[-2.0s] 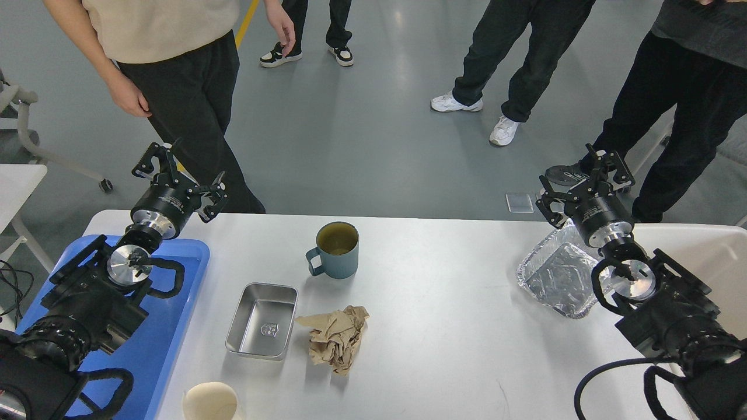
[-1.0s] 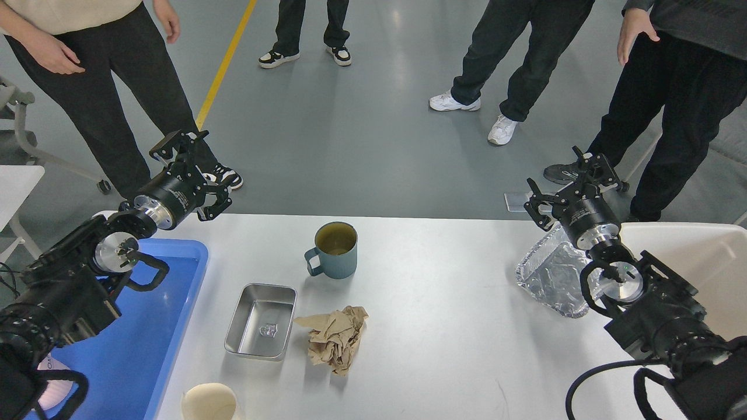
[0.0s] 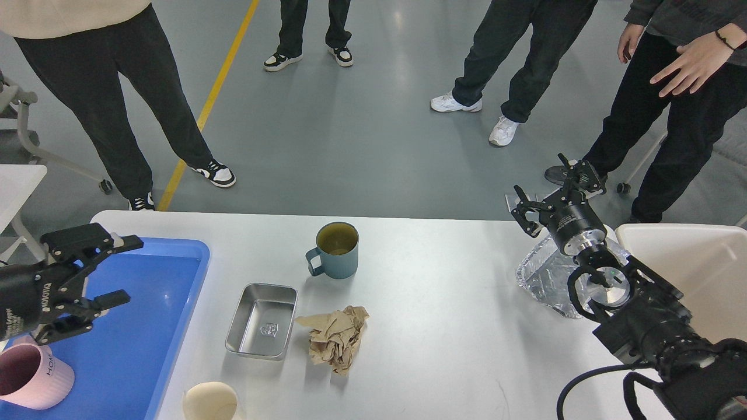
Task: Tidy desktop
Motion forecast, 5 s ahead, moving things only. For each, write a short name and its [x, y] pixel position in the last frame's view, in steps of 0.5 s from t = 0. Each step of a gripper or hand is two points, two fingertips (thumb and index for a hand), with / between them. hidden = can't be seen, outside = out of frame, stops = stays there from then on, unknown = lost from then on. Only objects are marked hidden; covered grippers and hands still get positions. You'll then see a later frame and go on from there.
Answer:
teal mug: [335, 250] [335, 250] [335, 250] [335, 250] [335, 250] [335, 250] [335, 250] [334, 249] [334, 249] [324, 197] [275, 89]
human hand with black bracelet on the right: [677, 50]/[650, 82] outside [709, 96]/[702, 105] [717, 99]/[712, 109] [724, 102]/[719, 110] [722, 101]/[717, 110] [721, 100]/[715, 110] stops
human hand with bare forearm on the left: outside outside outside outside outside outside outside outside [48, 19]/[44, 29] [103, 42]/[97, 50] [110, 30]/[102, 37]
robot's left gripper: [139, 244]/[126, 294] [100, 254]/[79, 306] [142, 300]/[109, 341] [180, 280]/[141, 309] [252, 248]/[216, 270] [302, 223]/[267, 237] [323, 229]/[296, 237] [317, 237]/[305, 240] [311, 243]/[311, 243] [314, 213]/[314, 213] [246, 65]/[246, 65]

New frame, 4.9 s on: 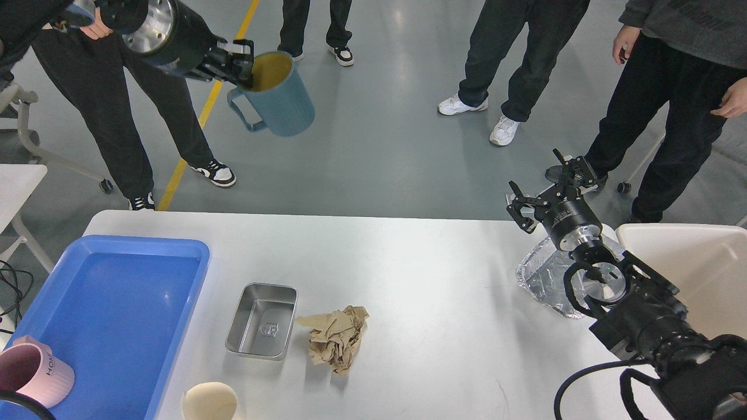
teal mug: [275, 93] [270, 64] [152, 204] [105, 310] [101, 352] [102, 362] [105, 371] stops
human hand with black bracelet on the right: [720, 105]/[711, 112] [719, 102]/[709, 111] outside outside outside [722, 105]/[725, 135] [716, 104]/[717, 120] [717, 106]/[714, 116] outside outside outside
human hand with bare forearm on the left: [110, 30]/[102, 37] outside outside outside outside [26, 8]/[20, 14] [28, 6]/[22, 12] [32, 6]/[27, 13] outside outside outside
robot's left gripper: [248, 81]/[248, 81] [240, 39]/[239, 39] [112, 177]/[111, 178] [69, 308]/[69, 308] [68, 344]/[68, 344] [74, 351]/[72, 351] [89, 352]/[74, 353] [111, 342]/[66, 346] [123, 253]/[75, 265] [162, 228]/[126, 252] outside
robot's right gripper: [550, 148]/[511, 177] [549, 143]/[510, 172] [547, 144]/[508, 174] [542, 150]/[504, 180] [543, 152]/[505, 182] [543, 155]/[505, 185] [543, 155]/[505, 185] [543, 153]/[505, 183] [542, 150]/[504, 179] [542, 150]/[504, 180] [536, 151]/[498, 181]

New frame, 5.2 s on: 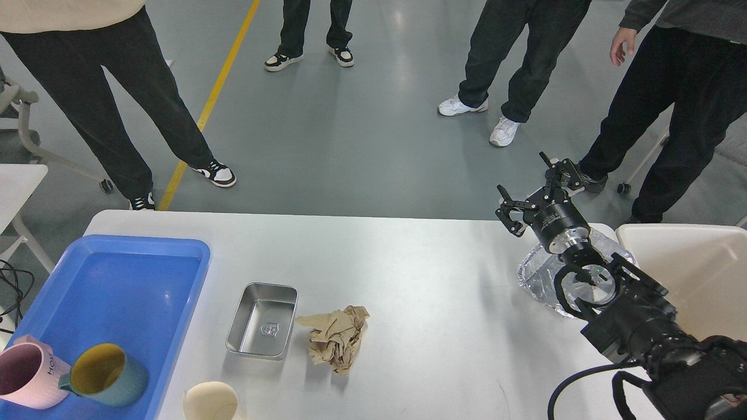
small steel tray: [263, 321] [261, 322] [259, 323] [263, 321] [263, 321] [264, 321] [266, 323] [269, 325] [262, 255] [232, 158] [165, 122]
human hand with black bracelet on the right: outside outside [736, 83]/[742, 96] [700, 93]/[692, 103] [711, 97]/[706, 106] [713, 97]/[707, 106] outside outside outside outside outside
human hand with bare forearm on the left: outside outside outside [37, 25]/[29, 31] [29, 27]/[20, 34] [25, 26]/[18, 33] [21, 22]/[15, 29] [18, 18]/[12, 26] outside outside outside
robot's left gripper: outside outside [120, 249]/[81, 265] [224, 280]/[185, 281] [252, 302]/[216, 299] [258, 311]/[231, 307] [247, 321]/[247, 321] [245, 324]/[245, 324] [245, 194]/[245, 194] [229, 90]/[229, 90] [116, 131]/[116, 131]

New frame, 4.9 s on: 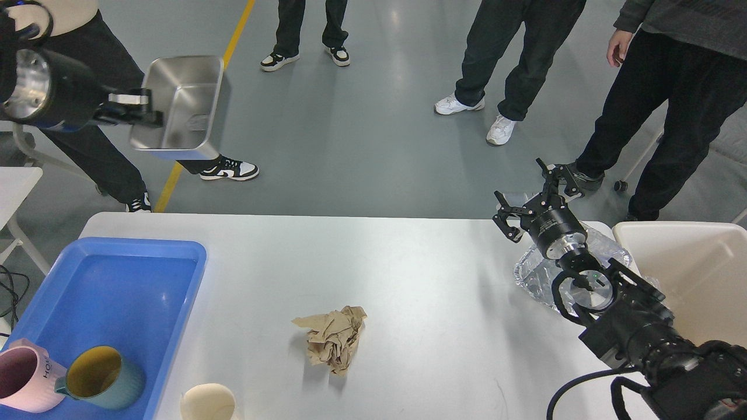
small steel tray: [181, 107] [65, 214] [90, 259] [105, 284] [112, 292] stops
human hand with black bracelet on the right: outside [628, 55]/[633, 68] [639, 58]/[633, 71] [655, 80]/[660, 89] [668, 83]/[675, 94] outside outside outside outside outside outside
human hand with bare forearm on the left: outside outside [36, 56]/[27, 64] [32, 58]/[23, 66] outside outside outside outside outside outside [113, 12]/[133, 34]
robot's left gripper: [151, 118]/[151, 118] [45, 240]/[45, 240] [68, 285]/[68, 285] [83, 297]/[78, 298] [98, 288]/[57, 301] [108, 185]/[78, 216] [161, 72]/[173, 119] [270, 145]/[298, 182] [256, 170]/[286, 203] [260, 175]/[290, 208] [278, 177]/[308, 209]
robot's right gripper: [533, 157]/[496, 187] [526, 161]/[490, 192] [526, 166]/[491, 196] [526, 167]/[491, 198] [526, 167]/[491, 197] [526, 164]/[490, 194] [527, 159]/[491, 190] [540, 159]/[504, 190] [543, 157]/[507, 188] [533, 165]/[523, 207] [692, 320]/[743, 350]

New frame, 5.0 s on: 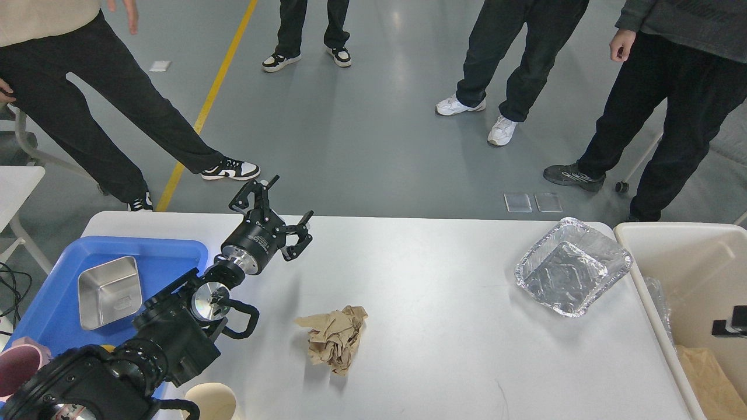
aluminium foil tray: [573, 267] [573, 267] [573, 267] [573, 267] [573, 267] [573, 267] [573, 267] [566, 275] [562, 275] [567, 289] [568, 292]
human hand with black bracelet on the right: outside outside [681, 80]/[673, 96] [702, 92]/[697, 105] [692, 87]/[685, 99] [650, 81]/[643, 92] [596, 161]/[592, 177] [562, 205]/[562, 233] [555, 237]/[548, 252] [532, 258]/[529, 271] [552, 151]/[555, 161]
human hand with bare forearm on the left: [113, 12]/[133, 34] [78, 24]/[96, 48] [118, 38]/[130, 49] [121, 35]/[132, 47] [118, 37]/[129, 49] [120, 35]/[131, 48] [153, 21]/[160, 37] [269, 70]/[307, 74] [294, 143]/[306, 156] [234, 58]/[241, 68] [188, 64]/[192, 76]
robot's left gripper: [278, 177]/[308, 209] [287, 183]/[317, 215] [290, 186]/[319, 218] [280, 197]/[310, 228] [278, 203]/[308, 234] [278, 204]/[308, 235] [278, 204]/[308, 235] [281, 205]/[310, 237] stops
robot's right gripper: [691, 320]/[741, 349] outside outside [683, 269]/[732, 297] [643, 250]/[686, 277] [621, 235]/[658, 268] [625, 248]/[641, 292] [627, 252]/[642, 297] [631, 252]/[647, 296] [621, 262]/[647, 302] [603, 268]/[639, 298]

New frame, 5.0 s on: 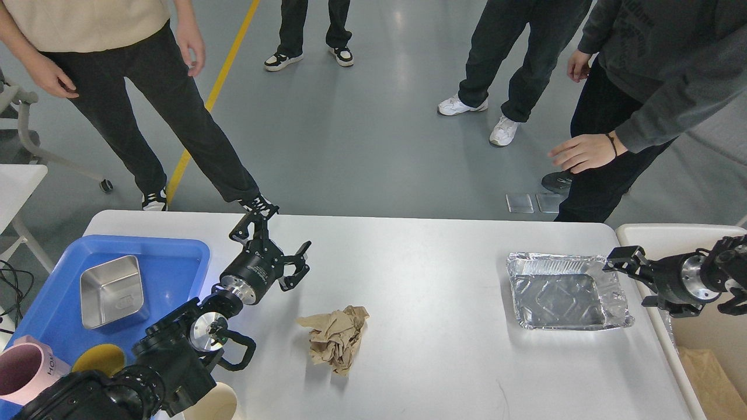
aluminium foil tray: [568, 292] [568, 292] [568, 292] [565, 286] [555, 273] [550, 253] [579, 222] [608, 214] [540, 214] [455, 221] [424, 228]
human hand with black bracelet on the right: [551, 152]/[554, 161] [690, 111]/[688, 128] [693, 100]/[689, 114] [689, 95]/[685, 108] [694, 95]/[689, 108] [700, 98]/[696, 111] [699, 92]/[689, 106] [703, 89]/[698, 100] [699, 88]/[695, 99] [693, 88]/[692, 96] [689, 90]/[686, 98]
human hand with bare forearm on the left: [188, 64]/[193, 76] [152, 34]/[161, 42] [167, 23]/[175, 33] [184, 15]/[191, 25] [184, 17]/[191, 28] [187, 19]/[193, 30] [180, 24]/[187, 36] [180, 24]/[187, 36] [167, 19]/[169, 31] [152, 12]/[148, 25] outside
robot's left gripper: [279, 210]/[308, 241] [277, 214]/[306, 245] [277, 213]/[306, 245] [276, 219]/[304, 250] [274, 219]/[303, 250] [271, 219]/[300, 250] [271, 215]/[300, 246] [270, 216]/[299, 247] [266, 216]/[295, 247] [247, 215]/[277, 246] [238, 223]/[267, 253]
robot's right gripper: [603, 268]/[639, 298] [598, 286]/[640, 303] [592, 286]/[621, 293] [603, 290]/[615, 292] [607, 297]/[607, 297] [587, 275]/[587, 275] [620, 239]/[620, 239] [656, 218]/[656, 218] [600, 196]/[600, 196] [489, 217]/[489, 217] [466, 239]/[466, 239]

